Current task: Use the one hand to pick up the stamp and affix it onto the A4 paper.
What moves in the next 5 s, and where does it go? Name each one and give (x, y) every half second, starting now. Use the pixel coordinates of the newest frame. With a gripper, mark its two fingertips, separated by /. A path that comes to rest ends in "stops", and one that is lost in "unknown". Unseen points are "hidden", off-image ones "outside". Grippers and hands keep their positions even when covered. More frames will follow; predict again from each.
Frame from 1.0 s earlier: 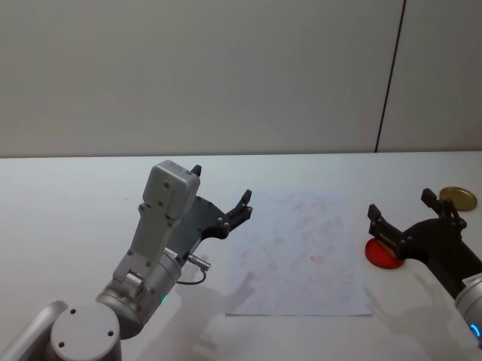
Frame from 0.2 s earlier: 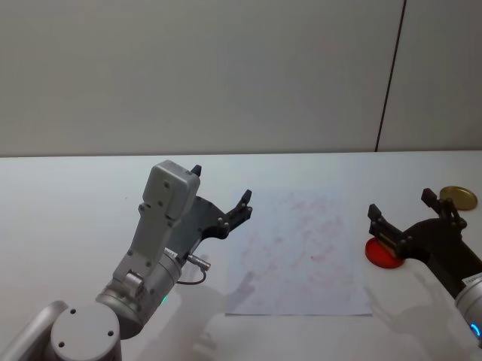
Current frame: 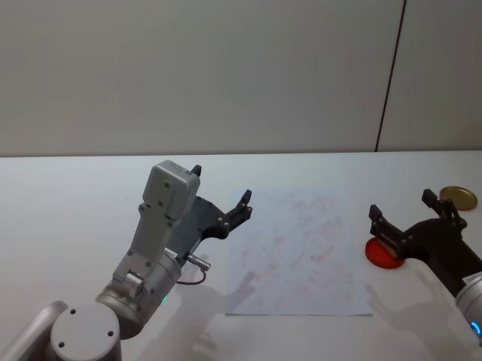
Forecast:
wooden block stamp: (392, 238) (392, 238) (392, 238) (392, 238) (392, 238) (392, 238) (386, 231) (355, 221) (313, 234) (301, 252) (298, 264)
right gripper: (374, 208)/(426, 193) (379, 217)/(429, 203) (380, 224)/(426, 214) (374, 234)/(418, 223) (374, 241)/(409, 231) (381, 241)/(401, 235) (382, 233)/(395, 228) (352, 224)/(365, 217) (310, 237)/(322, 229) (298, 255)/(310, 246) (295, 267)/(307, 258)

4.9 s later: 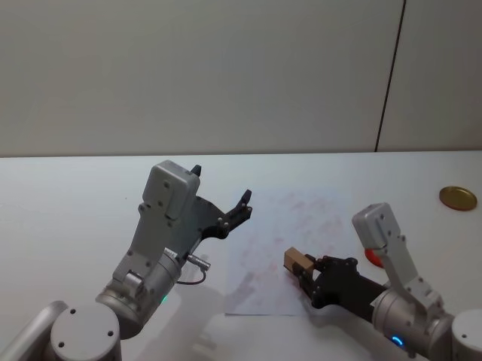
wooden block stamp: (298, 262) (297, 268) (298, 266) (308, 242) (339, 221) (374, 214) (385, 224) (390, 233) (389, 238) stops
right gripper: (295, 266)/(307, 257) (294, 272)/(306, 263) (295, 270)/(307, 261) (306, 246)/(318, 238) (336, 225)/(349, 218) (370, 217)/(383, 211) (381, 227)/(394, 221) (386, 235)/(399, 230) (383, 241)/(398, 234) (376, 241)/(402, 230) (367, 232)/(408, 216)

